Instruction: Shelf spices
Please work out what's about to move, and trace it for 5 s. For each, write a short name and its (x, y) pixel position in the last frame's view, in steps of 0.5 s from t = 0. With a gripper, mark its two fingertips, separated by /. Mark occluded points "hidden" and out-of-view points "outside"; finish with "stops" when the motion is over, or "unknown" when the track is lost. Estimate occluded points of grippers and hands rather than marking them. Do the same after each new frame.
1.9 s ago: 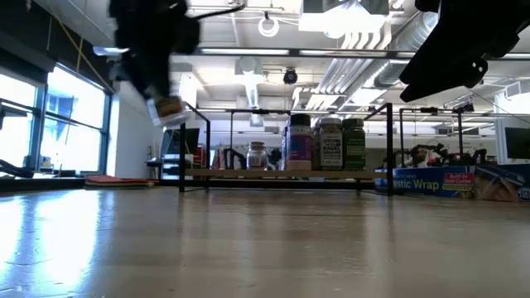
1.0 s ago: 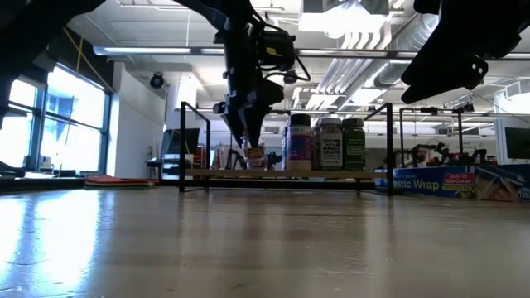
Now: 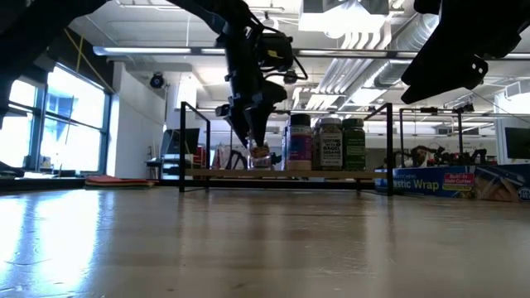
robot's left gripper: (248, 148)/(259, 147) (251, 154)/(262, 154) (250, 155)/(264, 153) (244, 129)/(257, 125) (231, 134)/(240, 135) (238, 149)/(243, 149) (243, 154)/(245, 154) (245, 152)/(246, 153) (240, 52)/(241, 51) (158, 12)/(158, 10) (123, 40)/(123, 39)
robot's right gripper: (403, 84)/(403, 101) (403, 83)/(402, 101) (403, 83)/(402, 101) (408, 81)/(406, 99) (410, 77)/(408, 96) (410, 77)/(408, 96) (411, 77)/(408, 96) (411, 77)/(408, 96) (460, 26)/(447, 50) (469, 22)/(451, 48) (464, 14)/(464, 15)

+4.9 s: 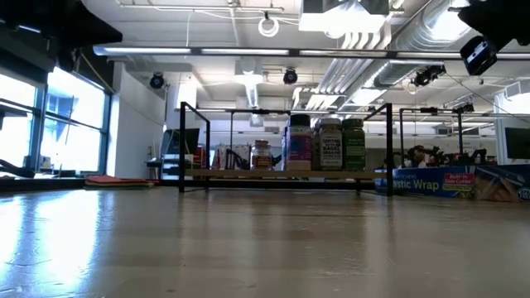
robot's left gripper: (127, 39)/(127, 39) (125, 63)/(125, 63) (131, 58)/(131, 58) (137, 56)/(137, 56) (140, 69)/(140, 69) (125, 56)/(125, 56) (123, 53)/(123, 53) (123, 72)/(123, 72) stops
robot's right gripper: (460, 16)/(458, 17) (459, 40)/(459, 40) (471, 30)/(471, 30) (477, 29)/(476, 29) (459, 38)/(459, 38) (451, 43)/(451, 43) (449, 55)/(449, 55) (448, 56)/(448, 56) (446, 53)/(446, 53) (418, 73)/(418, 73) (418, 74)/(418, 74)

